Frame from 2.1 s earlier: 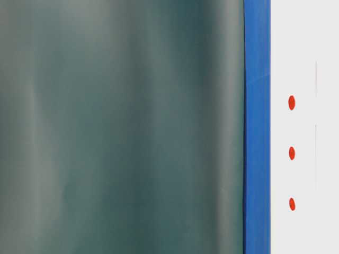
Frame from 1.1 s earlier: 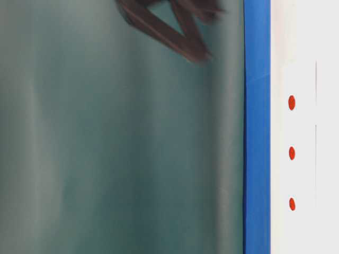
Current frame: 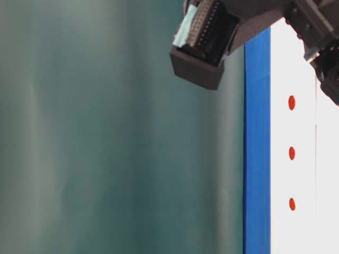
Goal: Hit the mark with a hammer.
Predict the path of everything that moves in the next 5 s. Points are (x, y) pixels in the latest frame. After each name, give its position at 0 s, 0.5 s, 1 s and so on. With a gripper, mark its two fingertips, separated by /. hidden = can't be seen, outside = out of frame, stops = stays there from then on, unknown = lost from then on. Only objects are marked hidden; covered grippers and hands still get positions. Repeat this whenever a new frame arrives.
wooden mallet: hidden hidden hidden (241, 188) (220, 167) (201, 157) (183, 159) (154, 160) (138, 161) (137, 163) (139, 164)
right gripper: outside outside outside (262, 146)/(241, 149) (233, 139)/(219, 140) (212, 133)/(202, 135) (195, 137)/(182, 139) (169, 145)/(150, 146) (154, 150)/(131, 150) stops

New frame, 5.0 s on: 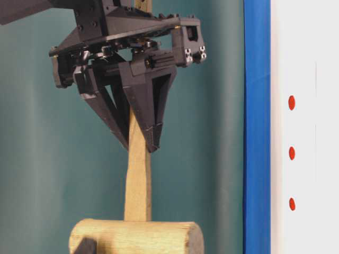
wooden mallet: (139, 164) (141, 164) (141, 163) (153, 162) (173, 162) (169, 160) (164, 159) (163, 159) (169, 155) (176, 150) (179, 148)
right gripper: (154, 151)/(132, 151) (156, 150)/(134, 151) (156, 150)/(134, 150) (159, 137)/(135, 140) (163, 117)/(135, 123) (190, 114)/(163, 117) (203, 116)/(181, 118) (202, 119)/(190, 122) (205, 114)/(196, 118) (210, 109)/(202, 112) (212, 107)/(204, 110)
left gripper: (90, 239)/(117, 232) (101, 211)/(123, 205) (111, 204)/(128, 200) (128, 203)/(136, 200) (149, 207)/(147, 202) (146, 208)/(142, 200) (141, 207)/(138, 199) (139, 206)/(135, 197) outside outside outside

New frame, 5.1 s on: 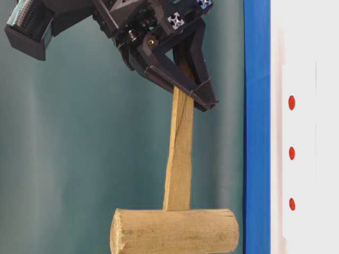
wooden mallet: (179, 148) (176, 146) (205, 144) (231, 137) (191, 118) (197, 101) (247, 95) (173, 63) (204, 56) (212, 56) (191, 66)
right gripper: (212, 107)/(204, 110) (208, 105)/(200, 109) (238, 99)/(230, 102) (265, 86)/(257, 89) (222, 69)/(215, 73) (230, 50)/(223, 54) (281, 39)/(274, 43) (211, 9)/(204, 13) (233, 0)/(226, 3) (241, 0)/(234, 2) (226, 8)/(219, 12)

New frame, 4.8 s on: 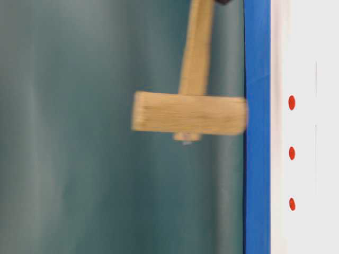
wooden mallet: (195, 58) (185, 77) (190, 134) (189, 136) (189, 137) (189, 138) (193, 138) (203, 140) (197, 141) (194, 142) (190, 144)
right gripper: (230, 0)/(223, 4) (219, 19)/(213, 23) (227, 85)/(219, 89) (227, 87)/(218, 91) (226, 88)/(218, 93) (226, 89)/(218, 93) (227, 89)/(215, 94) (227, 91)/(203, 96) (222, 93)/(198, 100) (219, 95)/(193, 101) (220, 103)/(201, 108)
left gripper: outside outside outside outside outside (177, 194)/(168, 182) (181, 193)/(172, 185) (182, 192)/(178, 187) (164, 182)/(181, 190) (155, 177)/(190, 194) (149, 178)/(191, 195)

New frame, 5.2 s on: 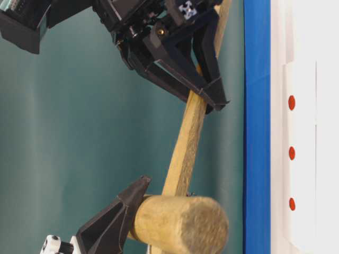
wooden mallet: (188, 144) (188, 145) (190, 146) (208, 132) (218, 103) (259, 123) (309, 154) (336, 184) hidden hidden hidden
right gripper: (221, 108)/(207, 112) (224, 107)/(211, 112) (224, 108)/(211, 113) (232, 91)/(220, 97) (230, 55)/(218, 61) (273, 61)/(260, 67) (327, 77)/(312, 82) (338, 98)/(338, 104) outside outside outside
left gripper: (147, 178)/(189, 195) (147, 179)/(188, 196) (146, 183)/(186, 201) (148, 197)/(194, 219) outside outside outside outside outside outside outside

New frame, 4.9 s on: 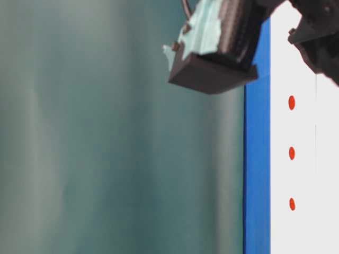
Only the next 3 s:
right gripper: outside (338, 95)/(338, 116) (214, 76)/(191, 86) (125, 15)/(119, 20) outside outside outside

